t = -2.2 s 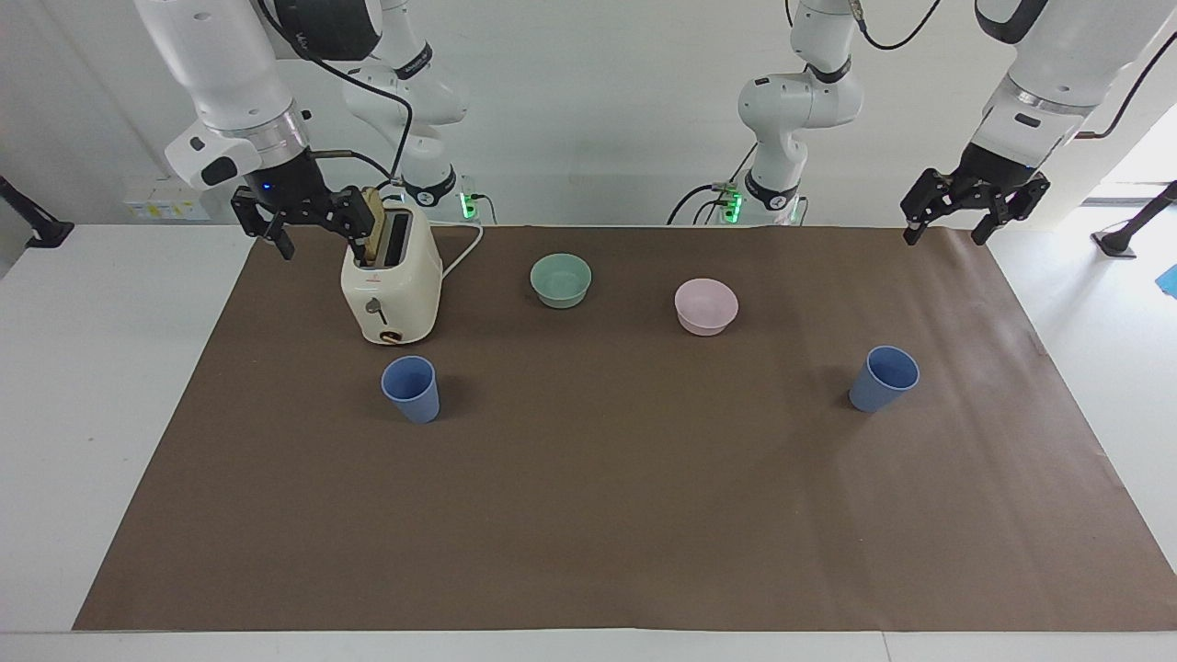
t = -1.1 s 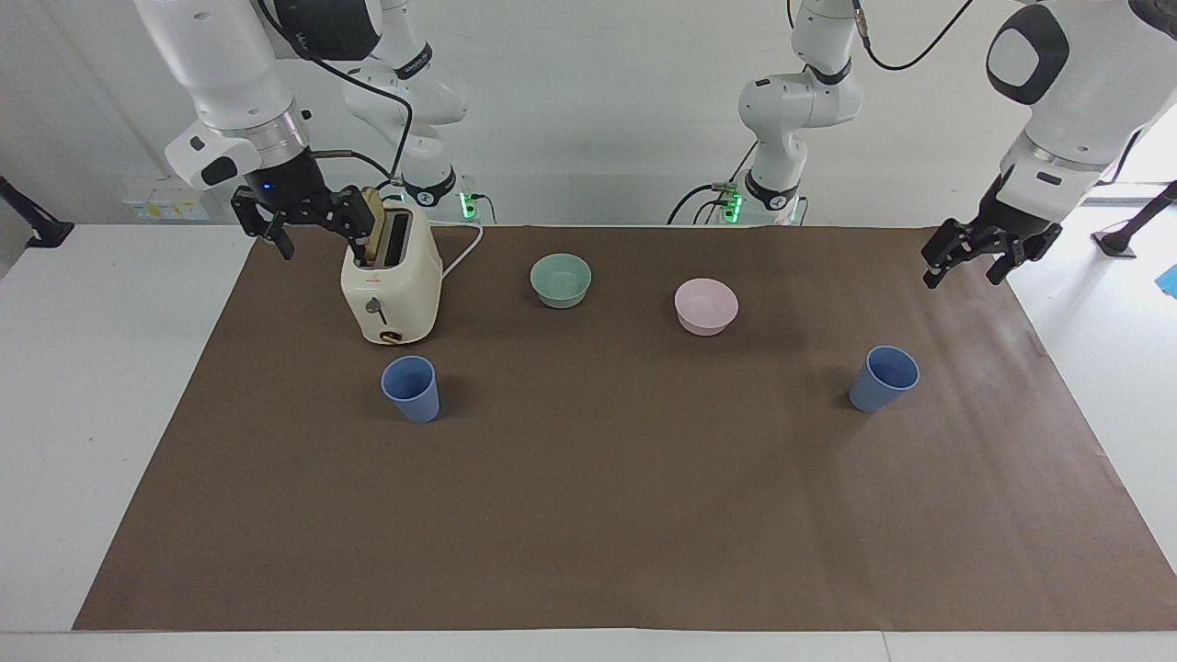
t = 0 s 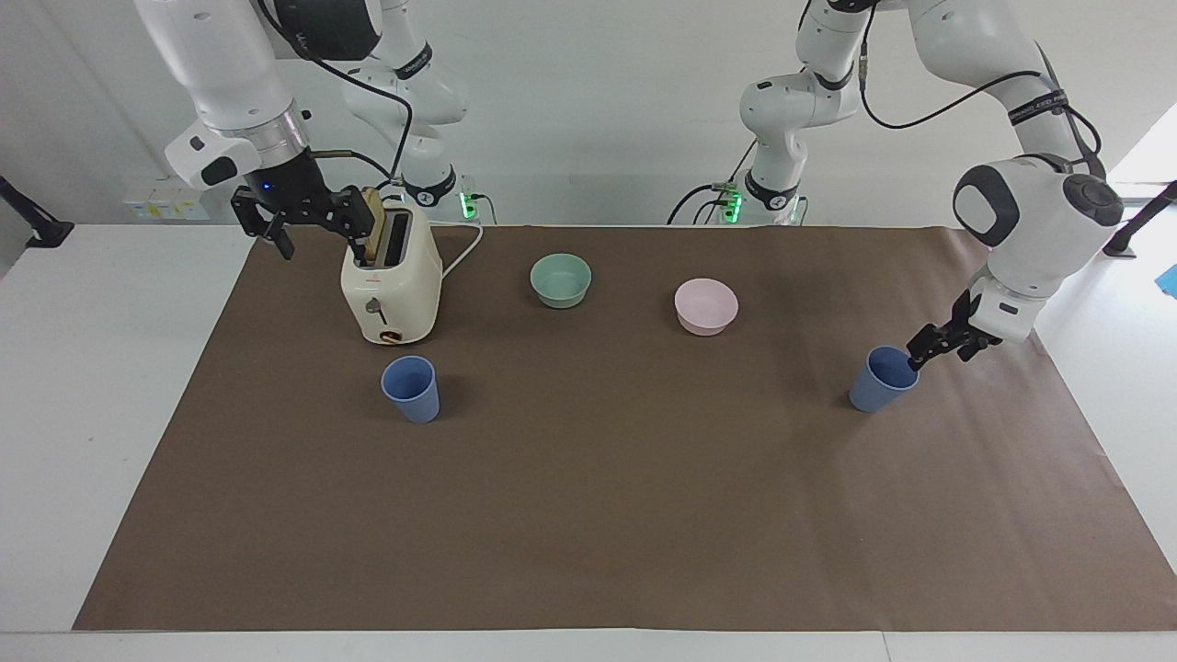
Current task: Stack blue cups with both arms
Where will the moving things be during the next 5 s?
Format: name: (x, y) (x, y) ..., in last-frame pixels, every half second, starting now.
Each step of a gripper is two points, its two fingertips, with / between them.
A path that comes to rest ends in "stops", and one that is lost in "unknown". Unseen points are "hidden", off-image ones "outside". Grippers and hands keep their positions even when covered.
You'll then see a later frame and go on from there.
blue cup: (885, 379) (885, 379) (885, 379) (900, 385) (803, 387) (668, 386) (655, 388) (642, 390) stops
robot's left gripper: (909, 374)/(955, 364) (893, 373)/(937, 363) (901, 378)/(911, 375) (933, 384)/(935, 383) (814, 382)/(816, 381) (688, 382)/(691, 382) (672, 387)/(674, 387) (660, 390)/(662, 390) (645, 397)/(669, 393) (716, 391)/(768, 381) (842, 340)/(900, 335)
robot's right gripper: (292, 254)/(358, 255) (292, 254)/(358, 255) (292, 254)/(358, 255) (292, 254)/(358, 255) (292, 254)/(358, 255) (292, 254)/(358, 255) (292, 254)/(358, 255) (291, 254)/(357, 255) (298, 268)/(362, 268) (327, 335)/(385, 336) (342, 367)/(396, 367)

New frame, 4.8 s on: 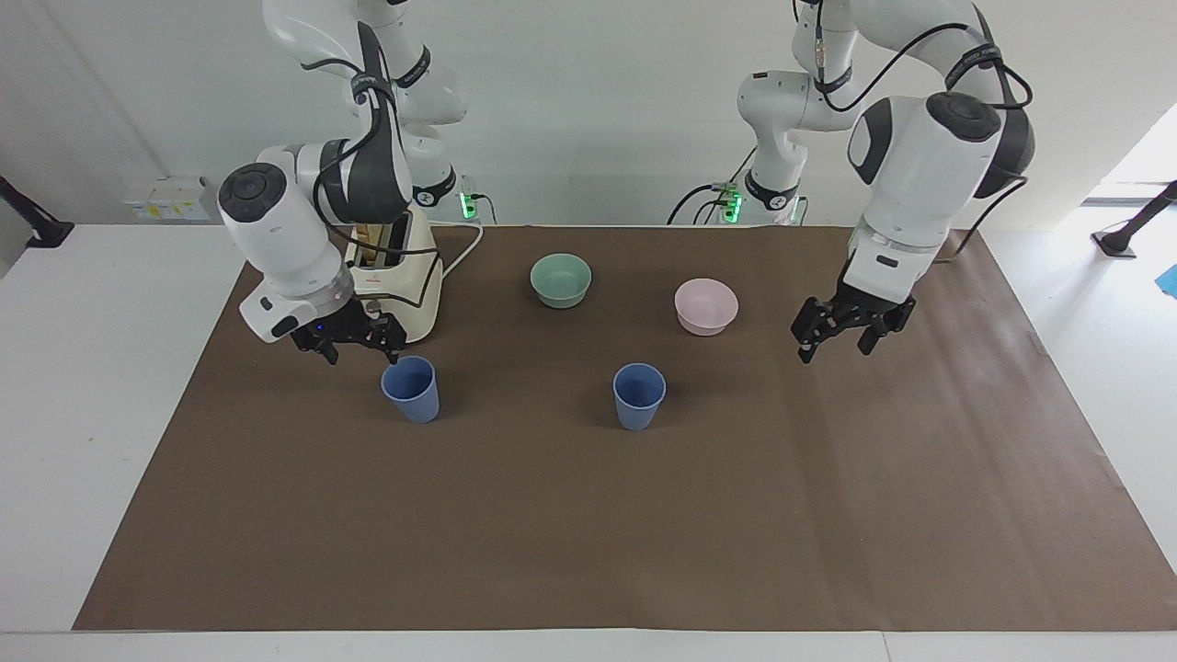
blue cup: (410, 388) (410, 388) (410, 388) (408, 383) (410, 384) (519, 347) (592, 337) (611, 337) (633, 359) (639, 363) (642, 371)
robot's left gripper: (811, 358)/(866, 351) (873, 292)/(935, 292) (882, 239)/(947, 242) (885, 228)/(950, 230) (888, 212)/(954, 215) stops
robot's right gripper: (338, 361)/(393, 361) (351, 374)/(404, 374) (367, 379)/(404, 378) (387, 381)/(390, 381) (413, 365)/(416, 365) (490, 340)/(493, 340) (561, 330)/(565, 330) (599, 343)/(602, 343) (611, 360)/(614, 360) stops

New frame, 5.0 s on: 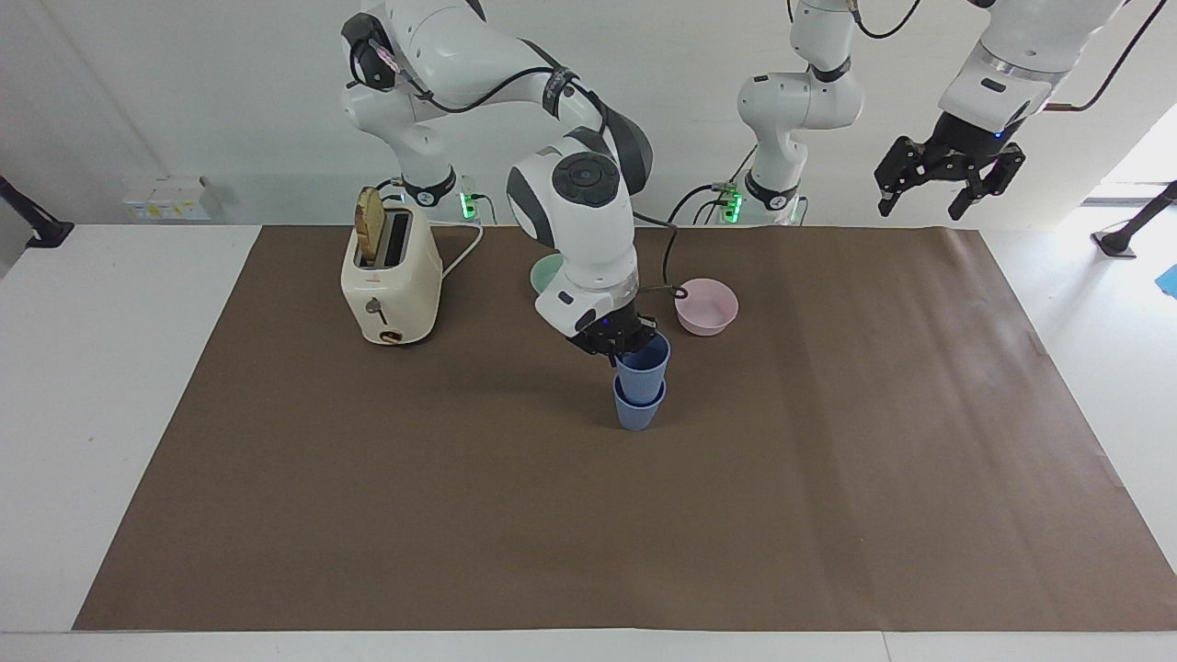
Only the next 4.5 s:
robot's right gripper: (613, 363)/(617, 363) (613, 376)/(616, 376) (603, 379)/(624, 379) (576, 377)/(631, 378) (474, 361)/(537, 359) (351, 338)/(420, 333) (307, 282)/(377, 278) (312, 253)/(380, 252) (314, 242)/(381, 241) (315, 242)/(382, 241)

